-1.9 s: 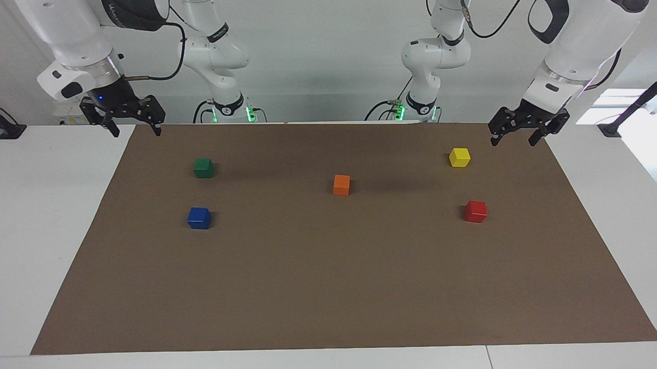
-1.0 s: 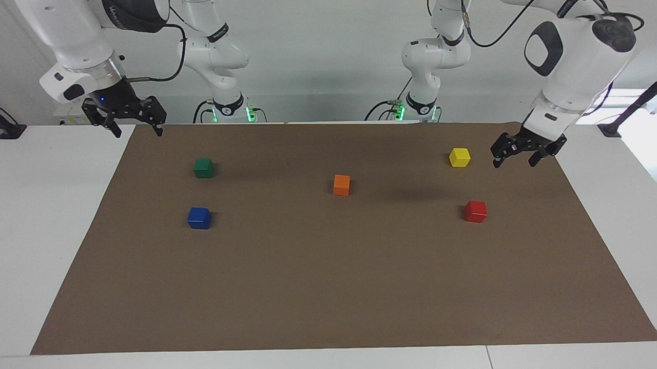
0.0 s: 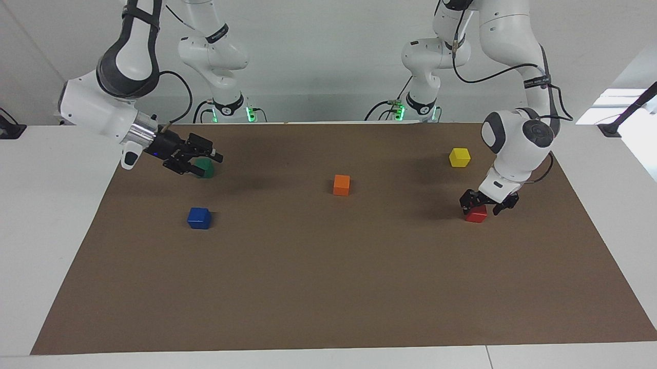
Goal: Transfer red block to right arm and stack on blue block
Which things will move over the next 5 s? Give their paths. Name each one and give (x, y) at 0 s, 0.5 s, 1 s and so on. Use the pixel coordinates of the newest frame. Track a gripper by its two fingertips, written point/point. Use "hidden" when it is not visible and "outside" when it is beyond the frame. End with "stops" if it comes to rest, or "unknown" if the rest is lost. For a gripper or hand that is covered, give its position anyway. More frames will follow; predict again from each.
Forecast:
red block: (475, 211) (477, 211) (478, 193) (436, 139) (395, 116) (337, 109) (322, 110) (328, 108) stops
robot's left gripper: (468, 213)/(495, 213) (468, 213)/(485, 214) (467, 184)/(482, 180) (430, 138)/(440, 131) (369, 113)/(377, 100) (335, 121)/(334, 104) (324, 122)/(321, 107) (330, 119)/(326, 106) stops
robot's right gripper: (202, 173)/(221, 161) (234, 161)/(239, 144) (257, 150)/(250, 132) (283, 125)/(264, 108) (298, 114)/(276, 99) (310, 111)/(286, 99) (318, 114)/(294, 103) (328, 113)/(303, 102) (334, 122)/(308, 108) (348, 115)/(322, 102) (345, 110)/(329, 102)

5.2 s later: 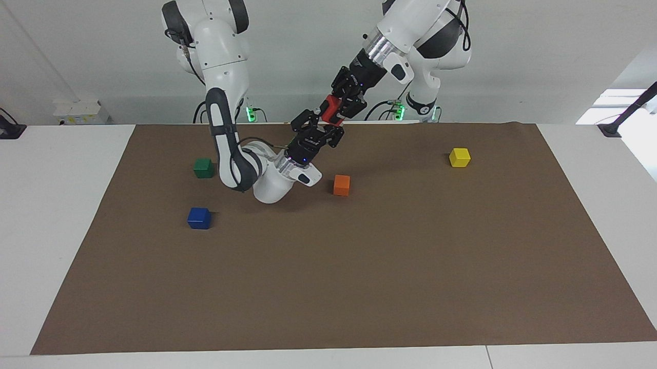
red block: (333, 110) (335, 116) (317, 120) (295, 120) (273, 107) (244, 119) (207, 137) (185, 154) (187, 178) (191, 203) (191, 209)
robot's left gripper: (332, 121)/(327, 108) (383, 133)/(367, 111) (473, 162)/(454, 143) (492, 200)/(503, 181) (502, 199)/(532, 188) (479, 178)/(510, 170) (483, 162)/(515, 155) (478, 154)/(510, 148) (485, 160)/(517, 153) (486, 155)/(518, 148) (486, 154)/(518, 148)
robot's right gripper: (345, 110)/(329, 102) (346, 116)/(330, 107) (328, 128)/(314, 117) (306, 127)/(298, 112) (279, 107)/(279, 89) (241, 127)/(253, 114) (192, 147)/(213, 142) (176, 160)/(198, 159) (181, 190)/(200, 191) (185, 207)/(203, 208) (184, 213)/(202, 213)

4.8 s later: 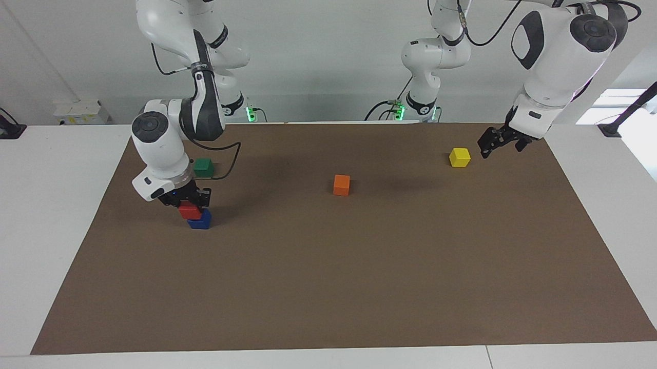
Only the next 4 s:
robot's right gripper: (183, 210)/(201, 211) (184, 214)/(202, 214) (183, 213)/(201, 214) (186, 213)/(204, 214) (180, 212)/(209, 213) (161, 199)/(195, 198) (140, 155)/(178, 153) (125, 139)/(164, 139) (131, 127)/(169, 126)

